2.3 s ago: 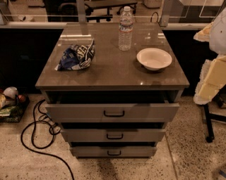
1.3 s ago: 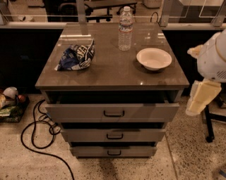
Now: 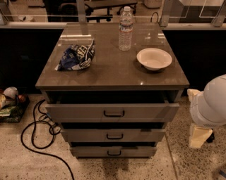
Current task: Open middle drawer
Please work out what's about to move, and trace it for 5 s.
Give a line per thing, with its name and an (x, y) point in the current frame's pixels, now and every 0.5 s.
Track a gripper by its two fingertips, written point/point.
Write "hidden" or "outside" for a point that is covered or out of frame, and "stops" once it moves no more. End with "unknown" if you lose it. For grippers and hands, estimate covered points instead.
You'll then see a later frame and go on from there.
robot gripper: (188, 91)/(193, 146) (183, 103)/(188, 157) (178, 115)/(183, 167) (166, 122)/(171, 169) (163, 122)/(168, 168) (154, 125)/(160, 167) (146, 128)/(153, 168) (142, 126)/(148, 164) (141, 125)/(147, 162) (139, 127)/(144, 164) (137, 128)/(141, 162)

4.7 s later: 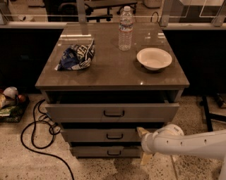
robot gripper: (138, 128)/(143, 164) (137, 128)/(140, 161) (136, 128)/(137, 153) (136, 128)/(136, 145) stops

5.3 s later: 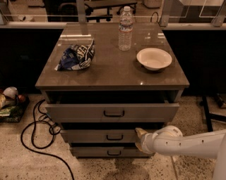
robot gripper: (136, 129)/(136, 144) (136, 128)/(137, 151) (137, 128)/(141, 164) (137, 126)/(142, 162) (137, 125)/(142, 160) (138, 124)/(143, 158) (138, 126)/(142, 153) (138, 130)/(139, 144) (137, 132)/(138, 142) (137, 133)/(138, 142) (138, 135)/(138, 144)

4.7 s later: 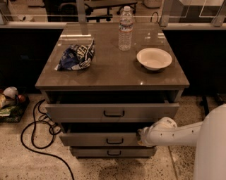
grey drawer with black handle: (113, 136) (113, 138) (113, 139) (113, 140) (113, 142) (113, 143) (113, 144) stops
robot gripper: (137, 133)/(138, 142) (138, 135)/(138, 144) (138, 138)/(139, 147) (138, 141)/(139, 151) (138, 143)/(139, 154) (137, 146)/(139, 157) (136, 148)/(138, 160) (136, 149)/(138, 161) (136, 149)/(138, 165) (136, 138)/(145, 176) (135, 144)/(141, 171)

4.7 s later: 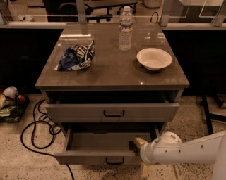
robot gripper: (136, 138)/(144, 176) (135, 146)/(140, 168) (135, 146)/(139, 169) (136, 142)/(142, 173) (136, 139)/(145, 177) (139, 135)/(148, 175) (140, 130)/(148, 167) (141, 130)/(146, 157) (142, 139)/(143, 146) (141, 138)/(142, 145) (140, 137)/(141, 144)

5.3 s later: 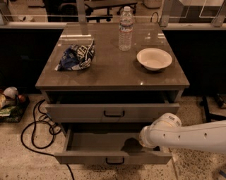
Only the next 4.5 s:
grey drawer with black handle: (113, 145) (113, 145) (113, 145) (113, 145) (113, 146) (113, 149) (113, 154) (113, 157) (113, 159) (113, 161)
robot gripper: (139, 137)/(140, 143) (137, 136)/(138, 142) (134, 139)/(135, 143) (134, 143)/(135, 148) (136, 148)/(137, 153) (137, 155)/(138, 159) (137, 164)/(138, 168) (137, 171)/(138, 175) outside outside

